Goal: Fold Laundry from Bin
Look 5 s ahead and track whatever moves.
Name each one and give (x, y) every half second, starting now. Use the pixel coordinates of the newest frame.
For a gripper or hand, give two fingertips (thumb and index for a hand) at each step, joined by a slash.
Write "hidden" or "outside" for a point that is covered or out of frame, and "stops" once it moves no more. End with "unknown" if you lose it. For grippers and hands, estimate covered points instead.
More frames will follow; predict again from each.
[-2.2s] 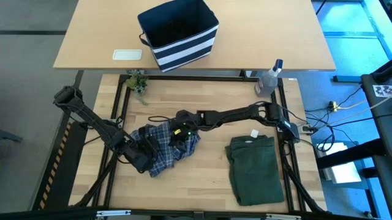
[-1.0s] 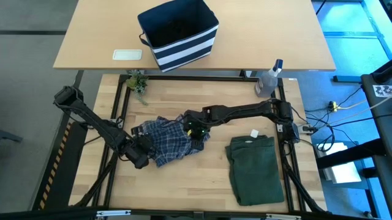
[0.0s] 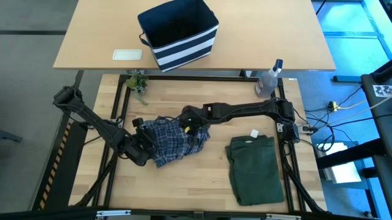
blue plaid shorts: (173, 139) (175, 135) (177, 134) (178, 134) (178, 134) (178, 134) (178, 134) (178, 133) (178, 133) (182, 135) (189, 139)
robot's left gripper: (155, 131)/(156, 137) (154, 133)/(155, 134) (160, 127)/(160, 129) (163, 116)/(164, 120) (161, 117)/(162, 122) (161, 116)/(162, 120) (159, 112)/(160, 115) (152, 110)/(152, 110) (155, 120)/(155, 120) (160, 133)/(160, 133) (173, 142)/(173, 142)
robot's right gripper: (183, 131)/(183, 129) (188, 125)/(188, 124) (185, 119)/(185, 118) (188, 113)/(188, 111) (190, 116)/(190, 114) (201, 113)/(201, 111) (203, 118)/(204, 116) (203, 138)/(203, 136) (203, 129)/(203, 128) (205, 114)/(205, 113) (204, 108)/(205, 107)

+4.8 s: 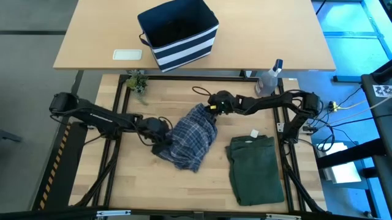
blue plaid shorts: (189, 139) (189, 139) (191, 139) (194, 138) (196, 138) (196, 138) (196, 138) (195, 138) (192, 137) (194, 138) (209, 145)
robot's left gripper: (172, 144)/(172, 144) (168, 135)/(168, 135) (170, 145)/(170, 145) (173, 149)/(173, 149) (174, 133)/(174, 135) (173, 130)/(174, 138) (178, 131)/(175, 139) (183, 133)/(179, 139) (187, 136)/(183, 141) (189, 137)/(188, 137) (202, 144)/(201, 145)
robot's right gripper: (204, 110)/(204, 108) (209, 121)/(209, 119) (208, 121)/(209, 119) (208, 111)/(208, 109) (215, 126)/(215, 124) (221, 131)/(222, 122) (222, 129)/(221, 119) (211, 138)/(207, 128) (203, 138)/(200, 130) (201, 131)/(201, 130) (215, 133)/(215, 132)

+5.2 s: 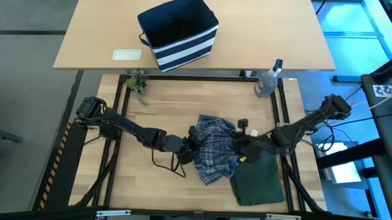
blue plaid shorts: (216, 148) (226, 150) (237, 152) (246, 159) (255, 167) (256, 170) (256, 172) (258, 172) stops
robot's left gripper: (206, 147)/(206, 147) (212, 153)/(211, 154) (214, 150)/(212, 153) (206, 137)/(204, 143) (206, 138)/(204, 143) (205, 138)/(204, 143) (205, 138)/(203, 143) (204, 138)/(203, 144) (204, 137)/(203, 143) (201, 130)/(201, 136) (199, 119)/(198, 119)
robot's right gripper: (224, 136)/(224, 136) (241, 141)/(242, 140) (253, 143)/(253, 142) (261, 157)/(261, 156) (270, 168)/(270, 168) (277, 179)/(278, 170) (265, 172)/(266, 163) (255, 182)/(255, 181) (264, 181)/(264, 181) (246, 148)/(246, 147) (213, 133)/(213, 132)

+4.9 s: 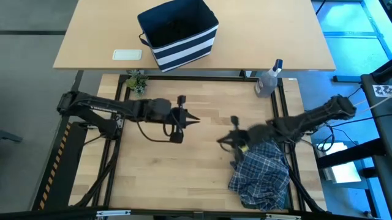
navy and white striped bin: (179, 34) (179, 34) (179, 34) (179, 34) (179, 34) (179, 34) (179, 34) (180, 34) (181, 34) (187, 48) (193, 63)
black garment: (178, 33) (178, 33) (178, 33) (178, 33) (178, 33) (178, 33) (178, 33) (179, 33) (181, 34) (186, 49) (191, 64)
robot's left gripper: (199, 121)/(199, 123) (193, 91)/(193, 91) (187, 73)/(187, 74) (179, 59)/(179, 59) (172, 51)/(172, 51) (171, 45)/(171, 45) (174, 44)/(175, 47) (170, 43)/(174, 50) (175, 55)/(175, 56) (180, 77)/(180, 77) (185, 97)/(185, 97)
robot's right gripper: (217, 141)/(217, 141) (211, 91)/(211, 91) (219, 71)/(219, 71) (221, 67)/(221, 67) (219, 67)/(219, 67) (216, 69)/(216, 69) (214, 74)/(214, 74) (214, 76)/(214, 76) (214, 73)/(214, 73) (212, 69)/(214, 64) (210, 72)/(214, 64)

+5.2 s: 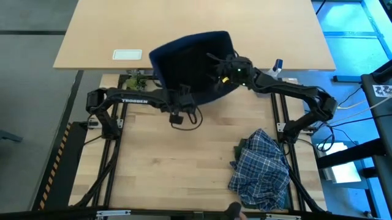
navy and white striped bin: (195, 69) (198, 76) (201, 83) (202, 81) (204, 73) (206, 58) (193, 40) (181, 33) stops
black garment: (193, 70) (195, 76) (197, 81) (202, 80) (218, 83) (230, 85) (229, 115) (226, 126) (221, 120) (214, 120) (207, 121)
hand on the left: outside outside outside outside outside (154, 216)/(148, 208) (146, 200)/(139, 191) (141, 188)/(133, 178) outside outside outside
robot's left gripper: (186, 104)/(186, 104) (184, 114)/(184, 114) (185, 114)/(185, 114) (185, 110)/(185, 110) (182, 98)/(182, 98) (184, 75)/(184, 75) (173, 52)/(173, 52) (175, 47)/(177, 52) (174, 29)/(178, 39) (195, 74)/(195, 82) (191, 104)/(191, 108)
robot's right gripper: (208, 74)/(211, 66) (205, 74)/(212, 62) (205, 80)/(209, 72) (208, 73)/(209, 73) (236, 62)/(236, 62) (254, 77)/(254, 77) (247, 97)/(247, 97) (237, 92)/(237, 92) (227, 82)/(227, 82) (213, 88)/(213, 88) (210, 104)/(210, 104)

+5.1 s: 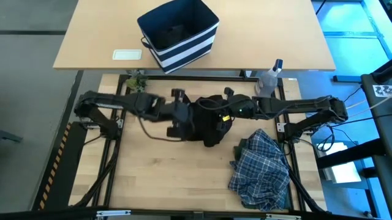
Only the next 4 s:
black garment: (205, 121) (205, 121) (205, 120) (205, 116) (207, 112) stops
robot's left gripper: (189, 110)/(189, 113) (190, 125)/(190, 127) (193, 122)/(193, 124) (195, 121)/(195, 123) (194, 117)/(194, 119) (186, 122)/(186, 124) (187, 120)/(186, 124) (185, 112)/(185, 118) (185, 111)/(185, 116)
robot's right gripper: (209, 107)/(209, 107) (205, 113)/(205, 112) (198, 107)/(201, 100) (208, 92)/(213, 85) (222, 85)/(227, 79) (223, 86)/(228, 81) (208, 105)/(211, 97) stops

